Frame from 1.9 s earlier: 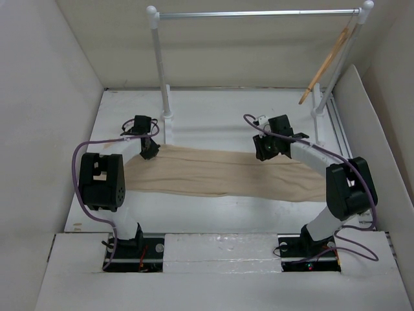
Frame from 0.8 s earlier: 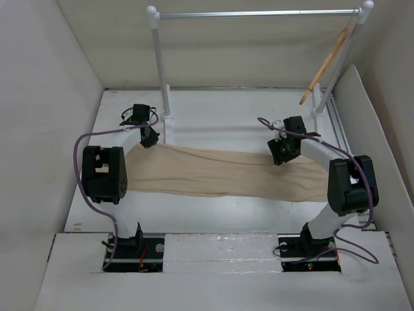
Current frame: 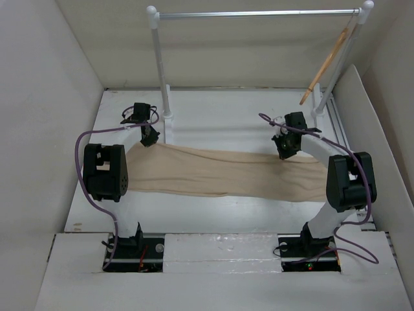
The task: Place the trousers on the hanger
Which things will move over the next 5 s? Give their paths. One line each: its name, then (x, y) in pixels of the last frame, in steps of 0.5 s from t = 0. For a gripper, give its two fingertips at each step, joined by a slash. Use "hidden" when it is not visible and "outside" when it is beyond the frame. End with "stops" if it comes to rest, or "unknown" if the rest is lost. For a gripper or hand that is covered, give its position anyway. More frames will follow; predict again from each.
beige trousers: (214, 172) (214, 171) (214, 171) (214, 171) (214, 171) (214, 171) (228, 172) (241, 174) (247, 175) (225, 174) (209, 175)
robot's left gripper: (154, 142)/(155, 141) (152, 143)/(153, 143) (144, 145)/(157, 135) (183, 134)/(190, 132) (220, 182)/(221, 182) (217, 180)/(218, 181) (216, 179)/(217, 179) (219, 187)/(220, 187) (245, 202)/(246, 202) (175, 113)/(177, 113) (150, 119)/(152, 118)
robot's right gripper: (281, 157)/(281, 157) (282, 151)/(282, 151) (275, 150)/(287, 146) (288, 157)/(310, 158) (321, 185)/(338, 202) (319, 182)/(330, 200) (327, 181)/(328, 183) (355, 164)/(355, 164) (363, 139)/(363, 139) (255, 128)/(255, 128) (153, 156)/(165, 148)

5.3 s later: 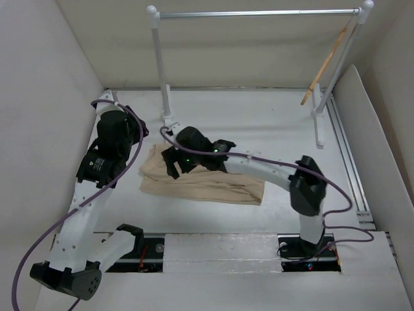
robot's left gripper: (136, 126)/(144, 122) (149, 175)/(158, 169) (146, 173)/(154, 167) (141, 174)/(149, 166) (141, 161)/(142, 160) (141, 173)/(142, 172) (135, 184)/(149, 169) (153, 165)/(168, 160) (158, 155)/(159, 154) (149, 158)/(151, 158) (161, 147)/(169, 145)
robot's right gripper: (170, 170)/(184, 161) (230, 187)/(237, 182) (243, 190)/(254, 184) (246, 187)/(258, 180) (260, 193)/(270, 188) (256, 197)/(262, 194) (258, 194)/(259, 194) (253, 195)/(261, 190) (256, 195)/(256, 195) (260, 201)/(260, 201) (256, 197)/(258, 195)

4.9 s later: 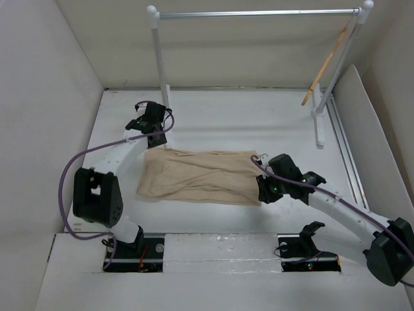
robot's left gripper: (149, 145)/(159, 143) (170, 181)/(182, 178) (174, 182)/(179, 180) (171, 180)/(172, 180) (172, 182)/(180, 179) (184, 182)/(194, 180) (188, 185)/(197, 183) (190, 182)/(191, 182) (189, 184)/(190, 183) (187, 189)/(188, 188) (188, 202)/(189, 202)
robot's right gripper: (259, 199)/(261, 197) (244, 196)/(249, 192) (247, 189)/(247, 189) (251, 192)/(251, 192) (246, 200)/(251, 195) (249, 195)/(255, 191) (252, 191)/(252, 191) (255, 192)/(255, 192) (255, 194)/(255, 193) (259, 196)/(259, 196) (263, 206)/(263, 206)

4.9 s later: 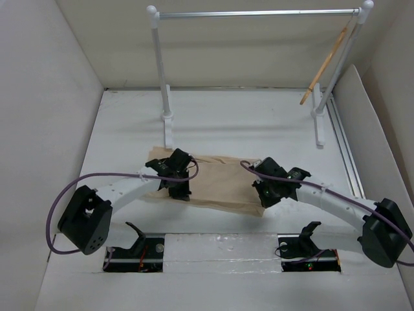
wooden hanger: (329, 60) (329, 60) (329, 60) (329, 60) (330, 60) (330, 60) (330, 60) (330, 60) (329, 60) (329, 57) (319, 68)
robot's left gripper: (188, 199)/(189, 199) (185, 204)/(194, 203) (198, 177)/(208, 175) (177, 175)/(185, 171) (165, 168)/(175, 162) (172, 171)/(181, 166) (183, 137)/(184, 137) (214, 153)/(223, 155) (210, 164)/(219, 166) (212, 161)/(220, 162) (231, 123)/(247, 125)
robot's right gripper: (263, 204)/(263, 204) (260, 211)/(267, 207) (262, 192)/(264, 192) (259, 202)/(259, 202) (254, 192)/(261, 188) (261, 175)/(262, 174) (260, 117)/(280, 110) (323, 69)/(342, 74) (312, 69)/(322, 73) (307, 73)/(309, 74) (297, 84)/(300, 84)

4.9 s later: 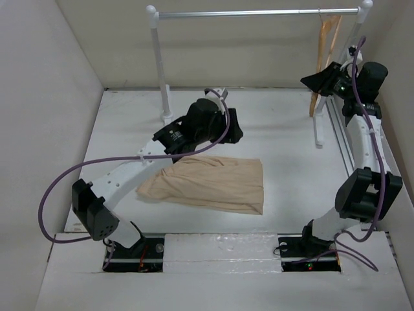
beige trousers: (203, 182) (203, 182) (203, 182) (203, 182) (203, 182) (203, 182) (205, 181) (212, 179) (221, 177) (223, 178) (225, 176)
wooden hanger: (324, 60) (289, 112) (273, 137) (266, 156) (259, 181) (262, 185) (259, 183) (245, 182) (227, 179) (221, 179) (220, 173)
robot's left gripper: (227, 132)/(242, 133) (250, 109)/(270, 111) (255, 124)/(271, 123) (261, 138)/(263, 138) (253, 171)/(254, 171) (255, 170)/(257, 170) (254, 171)/(255, 170) (234, 169)/(236, 169) (217, 166)/(219, 165) (213, 165)/(215, 164) (215, 160)/(218, 160)
robot's right gripper: (302, 78)/(304, 79) (267, 139)/(269, 139) (259, 160)/(262, 159) (255, 178)/(267, 174) (264, 182)/(265, 182) (257, 187)/(266, 185) (255, 188)/(255, 188) (272, 170)/(272, 170) (280, 176)/(280, 176) (281, 178)/(281, 178) (273, 177)/(286, 176)

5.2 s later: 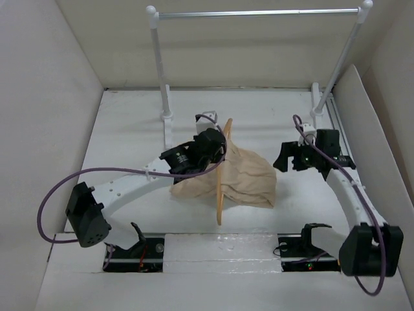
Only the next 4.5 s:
beige trousers: (226, 174) (245, 150) (240, 148) (241, 136) (264, 109) (300, 85) (308, 82) (312, 83) (320, 85) (313, 82)
wooden hanger: (222, 167) (241, 135) (240, 135) (248, 122) (272, 92) (307, 60) (321, 58) (325, 62) stops
robot's left gripper: (219, 149)/(221, 149) (237, 113)/(240, 113) (239, 116)/(242, 116) (236, 109)/(245, 109) (205, 77)/(234, 77) (196, 143)/(221, 142) (189, 152)/(213, 148) (191, 153)/(215, 149) (192, 143)/(217, 139) (198, 146)/(223, 144)
robot's right gripper: (274, 164)/(290, 161) (242, 147)/(253, 135) (225, 158)/(238, 152) (224, 148)/(226, 148) (256, 97)/(258, 98) (284, 62)/(285, 64) (308, 58)/(308, 60) (309, 61)/(310, 67) (329, 58)/(338, 65) (291, 128)/(311, 128)

